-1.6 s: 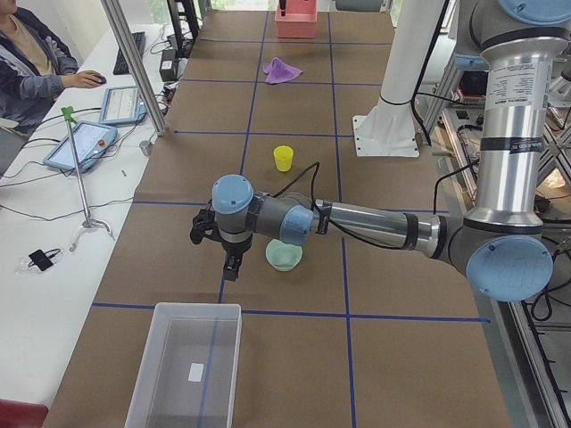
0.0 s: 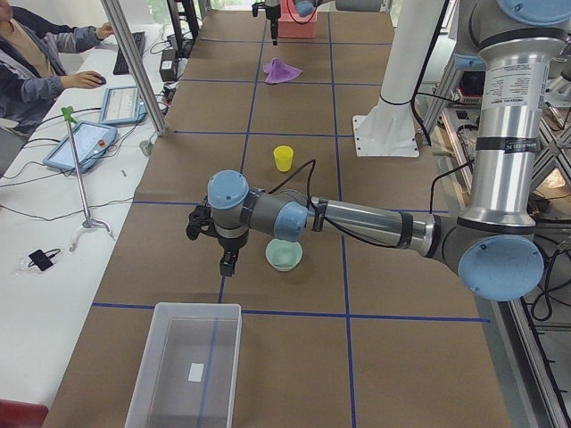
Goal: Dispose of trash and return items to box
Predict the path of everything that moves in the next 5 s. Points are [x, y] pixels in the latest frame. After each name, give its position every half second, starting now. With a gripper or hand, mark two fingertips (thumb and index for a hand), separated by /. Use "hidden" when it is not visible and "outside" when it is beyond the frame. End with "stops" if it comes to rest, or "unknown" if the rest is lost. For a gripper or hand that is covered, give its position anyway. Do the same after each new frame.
purple cloth: [281, 71] [281, 71] [280, 68] [278, 58] [276, 49] [278, 30] [280, 10] hidden hidden [299, 15] [299, 15]
pale green bowl: [284, 255] [284, 255] [284, 255] [284, 255] [284, 255] [284, 255] [284, 255] hidden hidden [215, 251] [202, 291]
hand in image (person's right) on the left: [94, 76]/[105, 78] [94, 76]/[105, 78] [94, 76]/[105, 78] [94, 76]/[105, 78] [94, 76]/[105, 78] [94, 76]/[105, 78] [94, 76]/[105, 78] [93, 75]/[104, 78] [81, 76]/[90, 78] [68, 76]/[75, 79] [61, 74]/[68, 78]
hand in image (person's left) on the right: [113, 33]/[119, 28] [126, 37]/[133, 33] [135, 40]/[142, 36] [133, 39]/[140, 35] [131, 39]/[138, 33] [96, 51]/[100, 51] [56, 66]/[56, 73] [67, 68]/[70, 72] [67, 69]/[70, 74] [67, 70]/[70, 75] [62, 69]/[62, 74]
robot's left gripper: [231, 273]/[240, 245] [230, 272]/[239, 244] [230, 271]/[239, 243] [235, 254]/[240, 227] [253, 263]/[258, 238] [269, 277]/[275, 253] [275, 282]/[280, 264] [280, 267]/[280, 267] [266, 258]/[266, 257] [220, 261]/[220, 260] [181, 305]/[181, 304]
robot's right gripper: [274, 52]/[275, 45] [271, 66]/[273, 58] [274, 68]/[276, 63] [277, 60]/[277, 60] [273, 43]/[273, 43] [275, 15]/[275, 15] outside outside outside outside outside

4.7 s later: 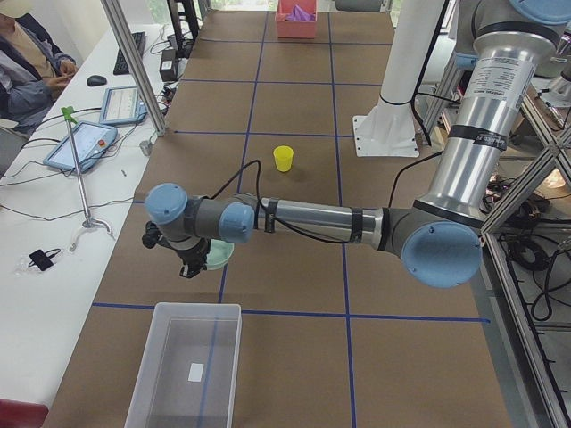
pale green bowl: [215, 251] [197, 308] [198, 329] [201, 345] [203, 355] stops
hand in image (person's right) on the left: [64, 77]/[70, 79] [59, 73]/[67, 77] [71, 73]/[80, 77] [85, 75]/[96, 78] [95, 76]/[106, 78] stops
hand in image (person's left) on the right: [67, 70]/[70, 76] [60, 69]/[59, 73] [77, 60]/[79, 61] [98, 50]/[104, 47] [111, 42]/[120, 38] [110, 40]/[119, 37] [109, 39]/[119, 37] [113, 40]/[122, 38] stops
robot's left gripper: [202, 271]/[202, 270] [180, 323]/[181, 322] [186, 368]/[187, 367] [196, 369]/[197, 368] [185, 355]/[193, 334] [183, 277]/[190, 248] [240, 208]/[241, 186] [280, 179]/[280, 161] [293, 169]/[293, 152] [289, 169]/[289, 153] [283, 173]/[283, 157]
robot's right gripper: outside outside outside outside [284, 0]/outside [280, 5]/outside [279, 9]/[280, 3] [280, 14]/[280, 7] stops

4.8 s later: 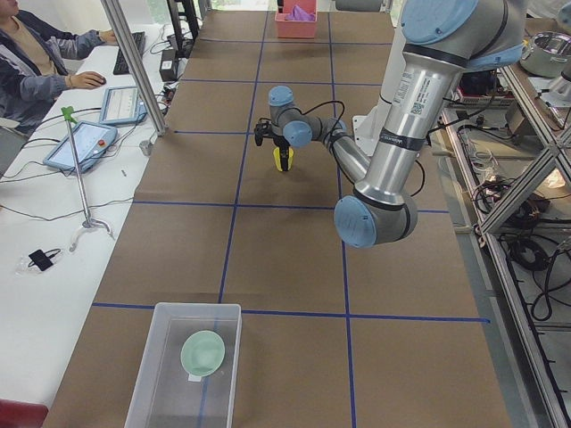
yellow cup: [284, 158] [277, 156] [270, 153] [258, 165] [226, 239] [193, 313] hidden hidden hidden [204, 398] [204, 398]
robot's left gripper: [285, 172]/[285, 156] [282, 174]/[282, 160] [281, 167]/[281, 166] [259, 163]/[259, 162] [201, 249]/[202, 248] [174, 347]/[174, 345] [187, 395]/[187, 394] [198, 408]/[198, 407] [203, 409]/[203, 408] [207, 408]/[205, 401] [195, 407]/[191, 384]

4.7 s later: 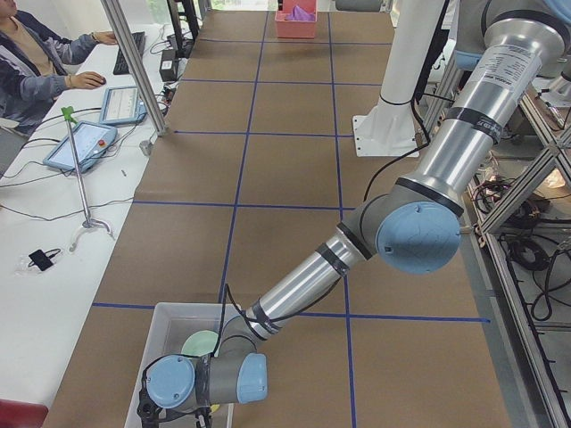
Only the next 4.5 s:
robot's left gripper: [206, 410]/[203, 396] [183, 400]/[180, 375] [167, 333]/[170, 305] [211, 274]/[217, 244] [244, 254]/[250, 226] [252, 262]/[259, 234] [252, 267]/[258, 239] [247, 269]/[253, 241] stops

